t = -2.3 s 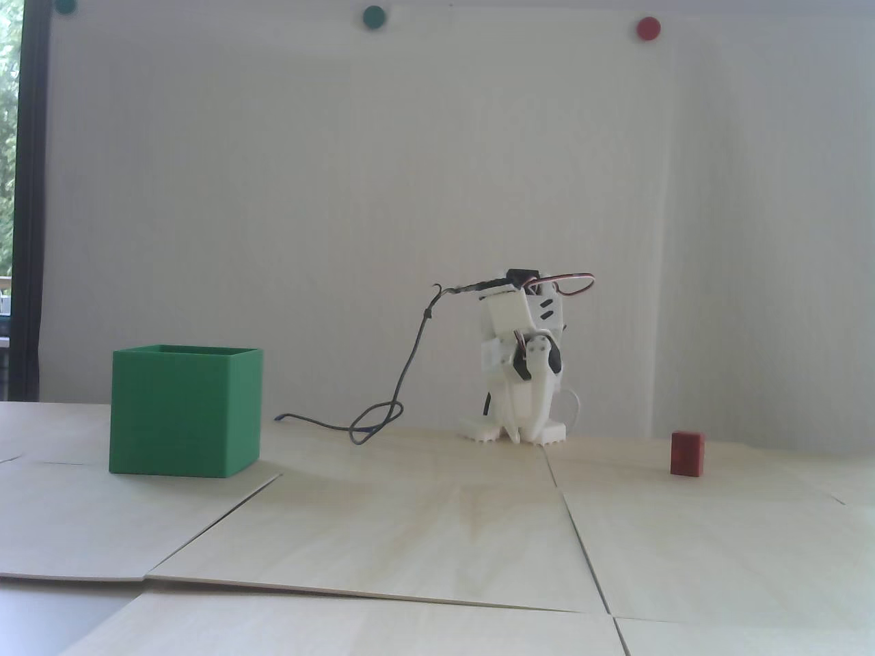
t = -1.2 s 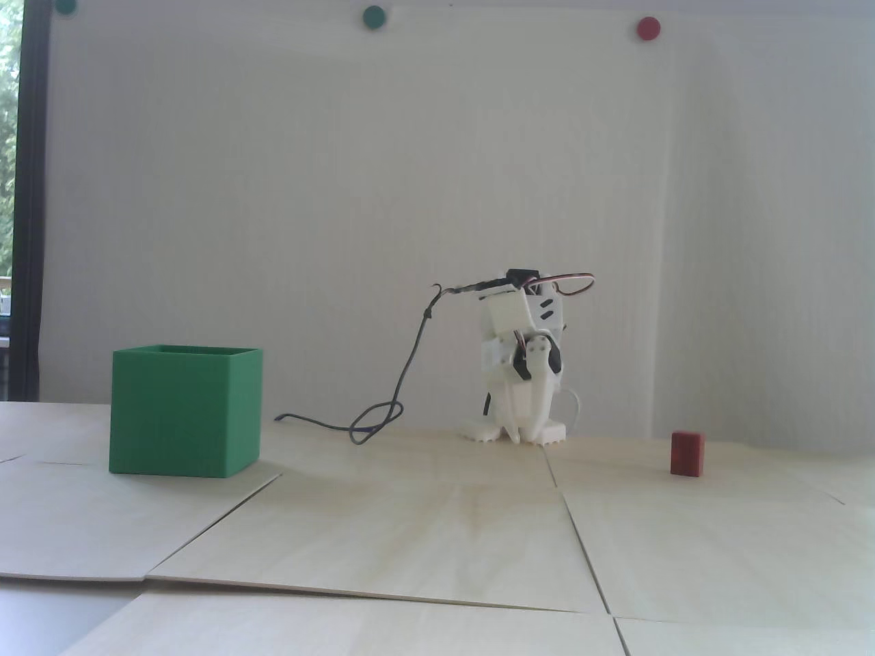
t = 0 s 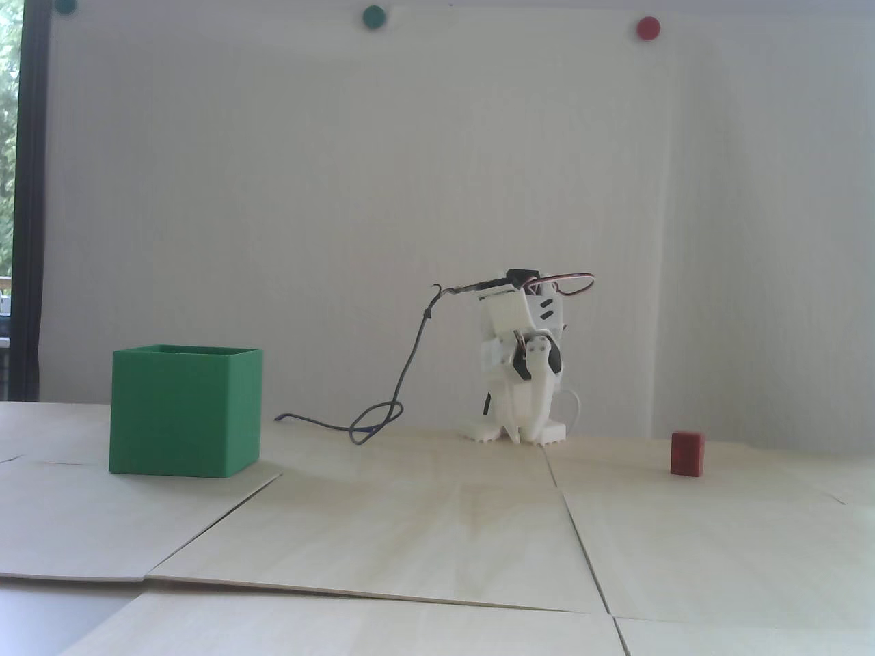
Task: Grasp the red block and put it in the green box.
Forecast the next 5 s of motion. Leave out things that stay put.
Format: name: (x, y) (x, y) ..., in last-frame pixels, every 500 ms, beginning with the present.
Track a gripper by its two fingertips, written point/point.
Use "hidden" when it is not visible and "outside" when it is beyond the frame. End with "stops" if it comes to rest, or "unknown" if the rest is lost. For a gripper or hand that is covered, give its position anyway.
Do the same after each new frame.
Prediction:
gripper: (526, 427)/(526, 427) (526, 427)/(526, 427) (526, 426)/(526, 426) (531, 344)/(536, 342) (545, 334)/(552, 332) (664, 373)/(672, 371) (652, 414)/(661, 414) (652, 418)/(694, 416) (654, 448)/(696, 447) (666, 450)/(708, 449) (669, 450)/(710, 448)

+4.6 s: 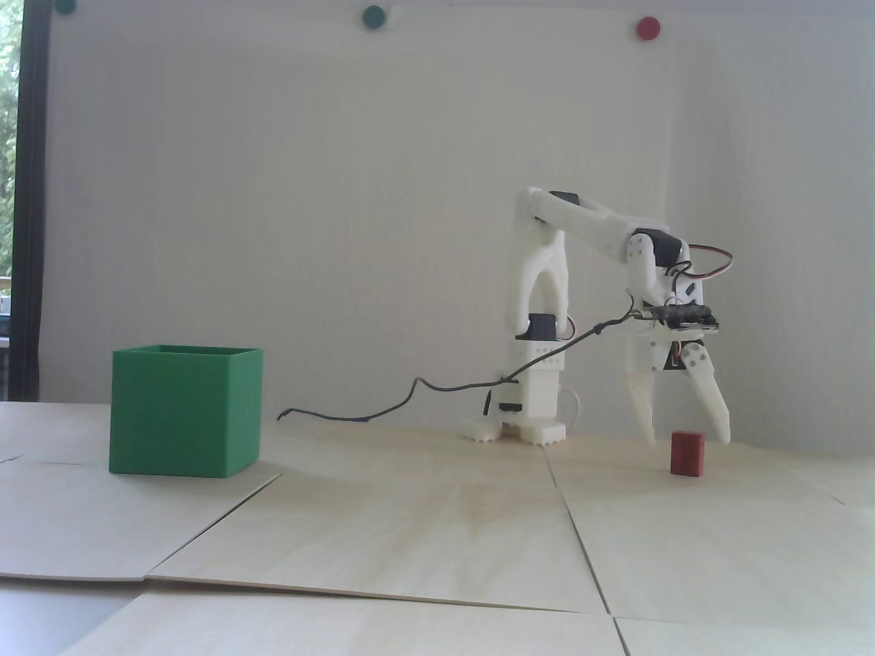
red block: (688, 454) (688, 454) (685, 453) (673, 450) (657, 452) (650, 455) (643, 452) stops
gripper: (670, 450)/(711, 448) (670, 450)/(710, 448) (675, 452)/(703, 450) (674, 450)/(678, 449) (673, 455)/(719, 452) (674, 478)/(716, 474) (679, 444)/(713, 442) (655, 438)/(694, 440) (654, 436)/(703, 446) (705, 407)/(754, 410) (683, 402)/(729, 409)

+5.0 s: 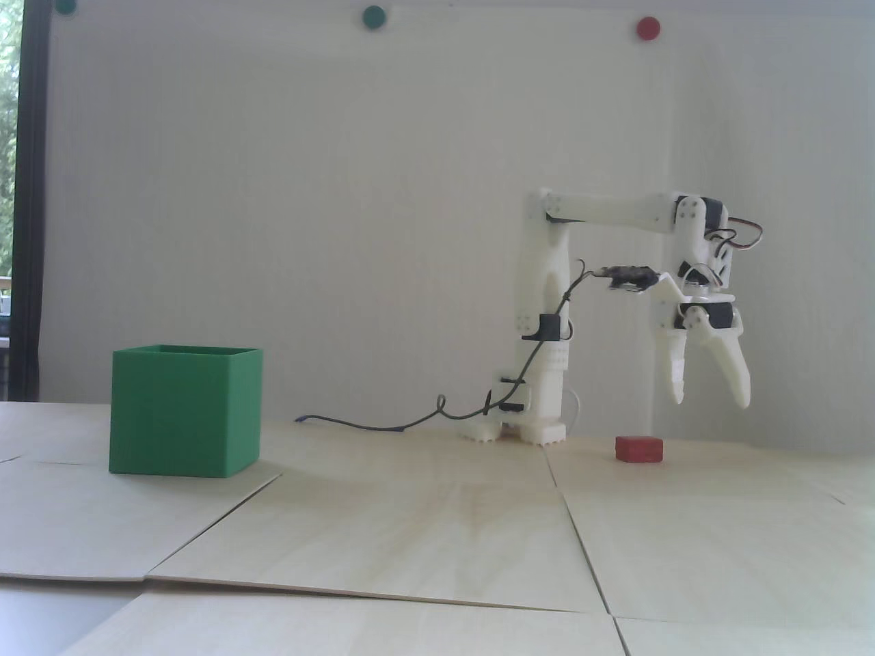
red block: (638, 450) (638, 450) (638, 450) (638, 450) (638, 450) (638, 450) (637, 450) (641, 450) (640, 448) (597, 439) (441, 338)
gripper: (679, 403)/(724, 410) (613, 441)/(649, 454) (641, 423)/(661, 434) (634, 413)/(651, 429) (643, 420)/(663, 435) (648, 433)/(675, 449) (639, 429)/(668, 445) (607, 448)/(647, 470) (603, 448)/(612, 453) (581, 436)/(589, 442) (436, 348)/(434, 349)

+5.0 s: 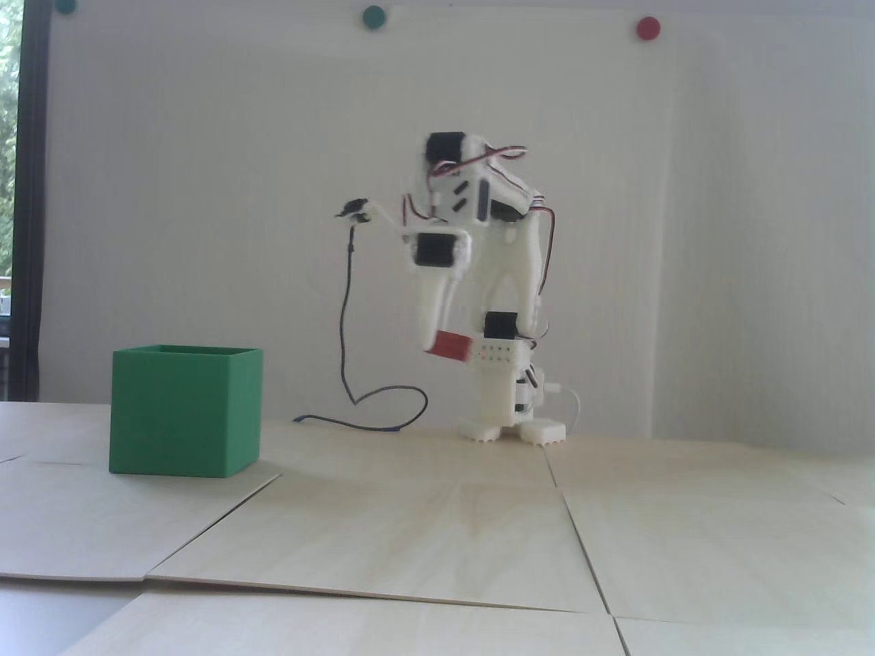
red block: (448, 344) (332, 241) (242, 273) (179, 254) (255, 279) (273, 274) (226, 312) (180, 347) hidden hidden hidden
gripper: (451, 354)/(451, 355) (323, 243)/(317, 237) (235, 267)/(228, 260) (175, 250)/(168, 241) (253, 285)/(246, 278) (270, 278)/(264, 271) (206, 274)/(200, 265) (191, 268)/(170, 233) (225, 295)/(225, 295) (353, 309)/(353, 309) (432, 358)/(432, 358)

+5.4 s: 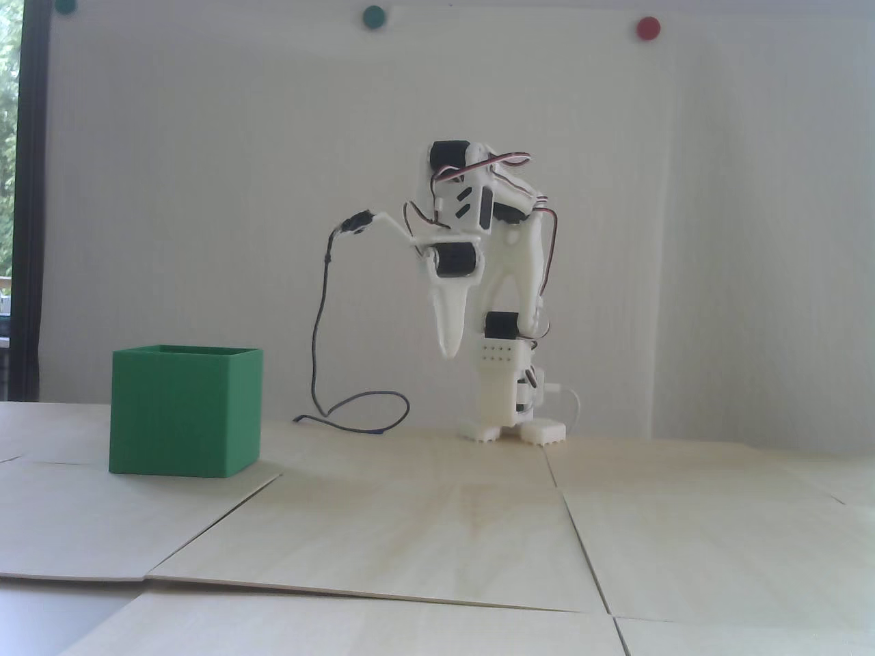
gripper: (442, 358)/(442, 358) (456, 355)/(456, 355) (492, 404)/(492, 404) (499, 443)/(499, 443) (488, 443)/(489, 443) (494, 443)/(494, 443) (502, 444)/(502, 444) stops

